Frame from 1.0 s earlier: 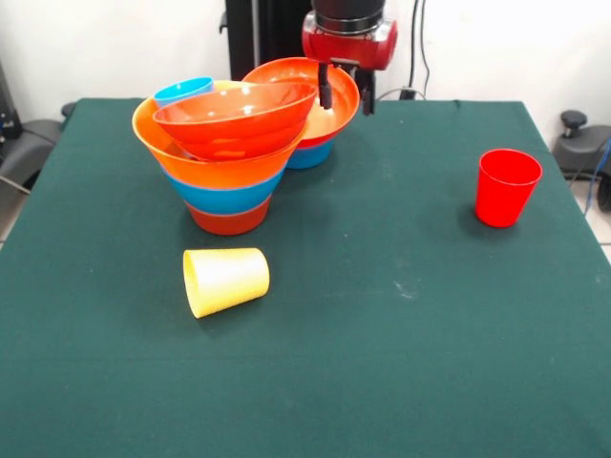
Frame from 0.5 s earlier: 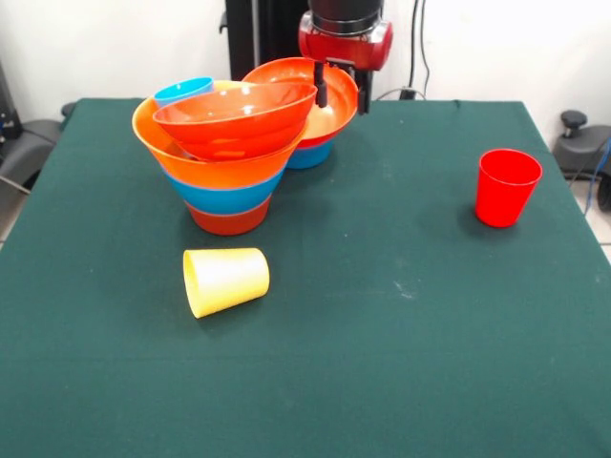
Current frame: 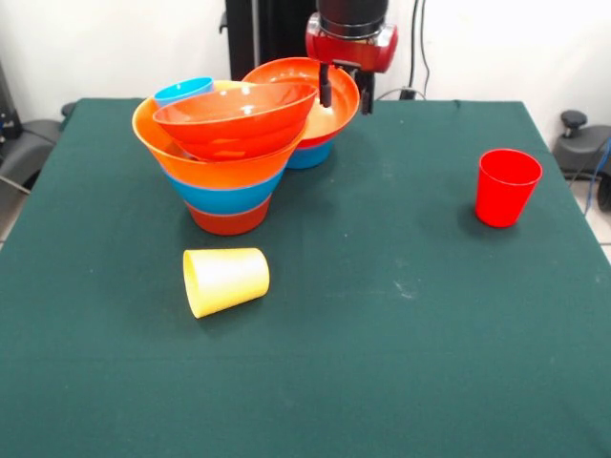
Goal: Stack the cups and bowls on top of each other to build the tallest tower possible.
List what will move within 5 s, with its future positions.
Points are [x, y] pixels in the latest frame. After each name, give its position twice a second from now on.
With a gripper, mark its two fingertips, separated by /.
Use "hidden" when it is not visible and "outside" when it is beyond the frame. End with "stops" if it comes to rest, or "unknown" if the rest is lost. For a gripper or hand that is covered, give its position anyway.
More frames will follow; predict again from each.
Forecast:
shallow red-orange bowl: [300, 102] [300, 102] [299, 102] [297, 103] [301, 105] [322, 112] [343, 98] [365, 78] [369, 57] [369, 28] [337, 35]
large red-orange bowl: [235, 122] [235, 122] [235, 122] [235, 122] [235, 122] [234, 124] [230, 134] [228, 139] stops
gripper: [363, 112]/[333, 107] [371, 125]/[342, 120] [368, 136]/[339, 131] [346, 135]/[345, 134] [347, 132]/[347, 132] [373, 108]/[373, 108] [401, 88]/[401, 88] [430, 60]/[430, 60] [436, 39]/[436, 39] [439, 3]/[439, 3] [409, 1]/[409, 1]

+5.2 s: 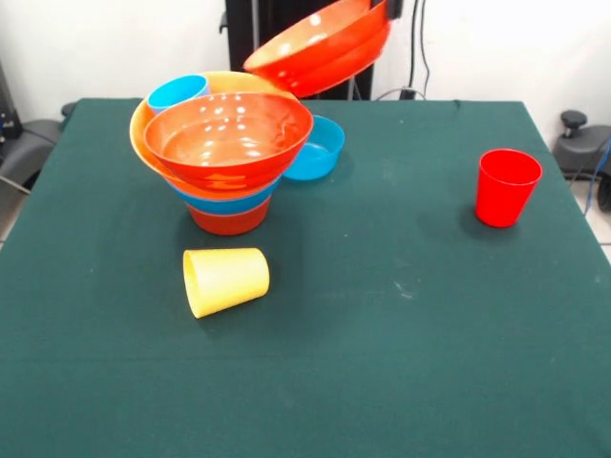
shallow red-orange bowl: [319, 46] [293, 77] [294, 84] [285, 73] [242, 31] [232, 57] [267, 314] [283, 379] stops
large red-orange bowl: [228, 140] [229, 142] [230, 143] [231, 144] [231, 144] [231, 145] [264, 305] [282, 385] stops
large light orange bowl: [218, 135] [218, 135] [218, 135] [219, 135] [219, 135] [219, 135] [242, 173] [308, 208] [311, 215] stops
blue cup: [185, 110] [185, 110] [186, 109] [186, 109] [186, 109] [186, 109] [194, 154] [314, 249] [353, 273] stops
large blue bowl: [224, 178] [224, 178] [224, 178] [224, 178] [224, 178] [224, 178] hidden [264, 208] stops
small red bowl: hidden hidden hidden hidden hidden hidden [267, 198] [390, 249] [433, 267] stops
yellow cup: [225, 281] [225, 281] [225, 281] [225, 281] [225, 281] [225, 281] [225, 287] [226, 302] [226, 296] stops
gripper: [385, 18]/[385, 18] [361, 58]/[361, 58] [370, 70]/[370, 70] [346, 41]/[346, 41] outside outside outside outside [359, 61]/[319, 54] [450, 102]/[407, 98] [468, 77]/[424, 73]

